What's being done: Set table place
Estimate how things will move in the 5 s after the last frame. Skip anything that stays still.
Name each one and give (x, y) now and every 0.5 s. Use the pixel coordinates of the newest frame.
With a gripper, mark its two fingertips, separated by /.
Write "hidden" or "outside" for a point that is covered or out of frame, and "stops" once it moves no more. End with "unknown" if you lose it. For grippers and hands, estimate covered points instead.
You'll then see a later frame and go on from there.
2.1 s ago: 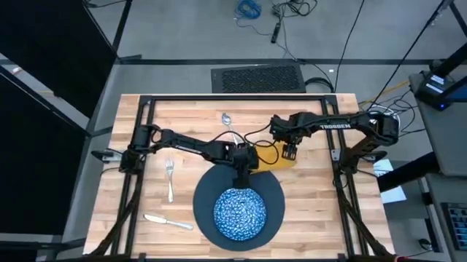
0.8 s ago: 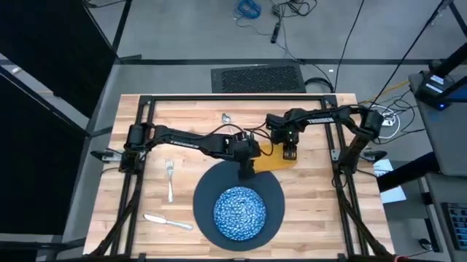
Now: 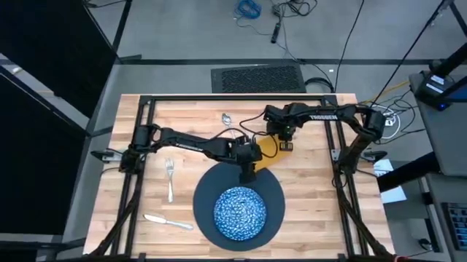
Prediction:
yellow cloth napkin: (268, 151) (267, 151) (267, 152) (268, 154) (271, 150) (275, 144) (277, 140) stops
left gripper: (251, 163)/(251, 160) (251, 163)/(251, 160) (247, 164)/(248, 154) (242, 163)/(245, 148) stops
right gripper: (279, 140)/(279, 138) (277, 142)/(276, 131) (265, 150)/(264, 137) (262, 157)/(263, 148) (268, 156)/(269, 151) (269, 155)/(269, 151) (271, 156)/(270, 150) (274, 158)/(273, 150) (277, 160)/(275, 149) stops

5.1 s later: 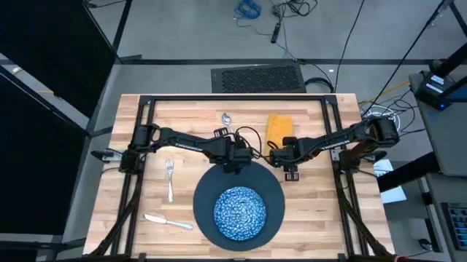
yellow cloth napkin: (278, 139) (277, 138) (277, 138) (274, 136) (274, 136) (273, 136) (273, 136) (273, 136) (272, 136) (271, 137) (264, 141)
left gripper: (240, 162)/(244, 146) (242, 162)/(246, 146) (246, 162)/(248, 146) (256, 149)/(253, 134) (261, 140)/(255, 127) (265, 145)/(258, 132) (265, 145)/(259, 134) (264, 143)/(262, 140) (264, 143)/(262, 139) (264, 142)/(262, 139) (257, 143)/(255, 141)
right gripper: (279, 159)/(278, 152) (278, 158)/(277, 153) (276, 156)/(275, 153) (274, 154)/(273, 151) (271, 153)/(271, 150) (271, 151)/(270, 148) (271, 151)/(270, 148) (271, 152)/(270, 149) (270, 152)/(269, 149) (268, 151)/(268, 148) (263, 154)/(263, 151)

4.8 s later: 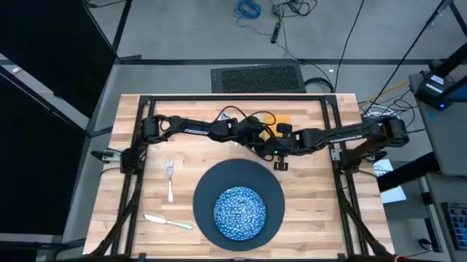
yellow cloth napkin: (271, 137) (254, 148) (231, 163) (216, 179) (204, 193) (200, 198) (198, 202) stops
left gripper: (264, 142)/(262, 139) (247, 146)/(245, 143) (223, 167)/(224, 164) (204, 189)/(206, 186) (192, 203)/(194, 200) (186, 209)/(188, 206) (184, 210)/(186, 207) (181, 214)/(184, 210) (174, 219)/(183, 210) (165, 218)/(177, 208) (162, 204)/(174, 194)
right gripper: (268, 151)/(267, 148) (257, 158)/(256, 155) (240, 178)/(238, 175) (226, 193)/(224, 190) (215, 202)/(213, 198) (222, 194)/(217, 183) (243, 160)/(240, 147) (249, 151)/(247, 138) (250, 146)/(248, 133) stops

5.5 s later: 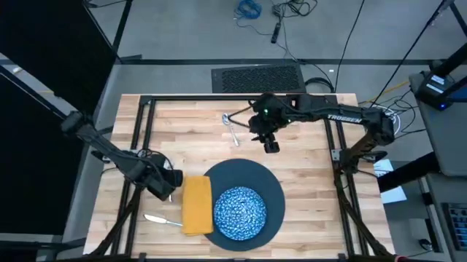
silver fork: (170, 180) (170, 180) (170, 180) (170, 180) (170, 180) (182, 182) (200, 202) (194, 202) (196, 203) stops
left gripper: (160, 190)/(171, 181) (162, 189)/(174, 181) (165, 188)/(176, 181) (166, 186)/(175, 181) (169, 183)/(171, 183) (180, 185)/(183, 184) (198, 205)/(201, 204) (193, 204)/(196, 203) (194, 205)/(198, 204) (195, 206)/(200, 205) (192, 201)/(201, 197)
right gripper: (252, 140)/(250, 128) (253, 138)/(252, 126) (254, 139)/(252, 128) (253, 140)/(252, 129) (253, 140)/(252, 129) (255, 141)/(253, 130) (257, 143)/(255, 131) (258, 150)/(256, 140) stops

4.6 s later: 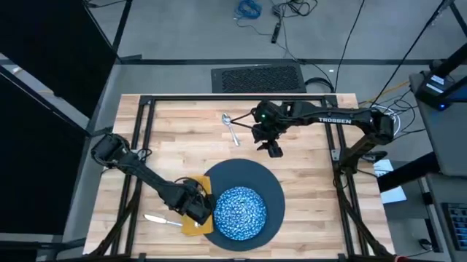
silver table knife: (168, 222) (168, 222) (168, 222) (168, 222) (168, 222) (168, 222) hidden (169, 191) (188, 163) (214, 153) (235, 147)
left gripper: (196, 207)/(201, 205) (191, 199)/(201, 194) (166, 214)/(176, 206) (163, 219)/(171, 210) (160, 223)/(168, 214) (160, 224)/(166, 217) (161, 216)/(162, 213) (169, 193)/(167, 190) (189, 163)/(187, 161) (215, 154)/(213, 151) (234, 149)/(233, 146)
right gripper: (257, 150)/(255, 140) (257, 150)/(255, 140) (258, 151)/(256, 140) (255, 157)/(253, 147) (252, 161)/(251, 152) (251, 161)/(249, 151) (251, 160)/(249, 151) (253, 157)/(251, 148) (257, 148)/(255, 139) (264, 132)/(263, 123) (268, 131)/(268, 122)

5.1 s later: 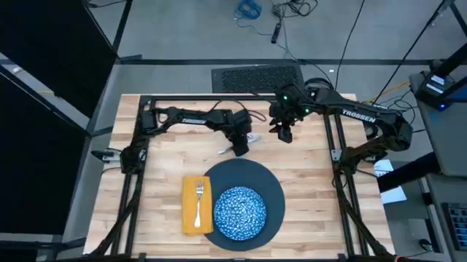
silver table knife: (239, 146) (249, 146) stops
left gripper: (238, 148)/(236, 145) (247, 149)/(246, 144) (245, 144)/(244, 136) (230, 120)/(228, 113) (224, 128)/(223, 122) (219, 135)/(219, 132) stops
right gripper: (269, 132)/(269, 123) (279, 133)/(281, 125) (278, 145)/(280, 138) (276, 145)/(278, 139) (269, 148)/(269, 140) (261, 150)/(260, 141) (257, 151)/(256, 142) (256, 149)/(255, 144) (256, 149)/(256, 146) (256, 150)/(257, 148) (257, 152)/(258, 149)

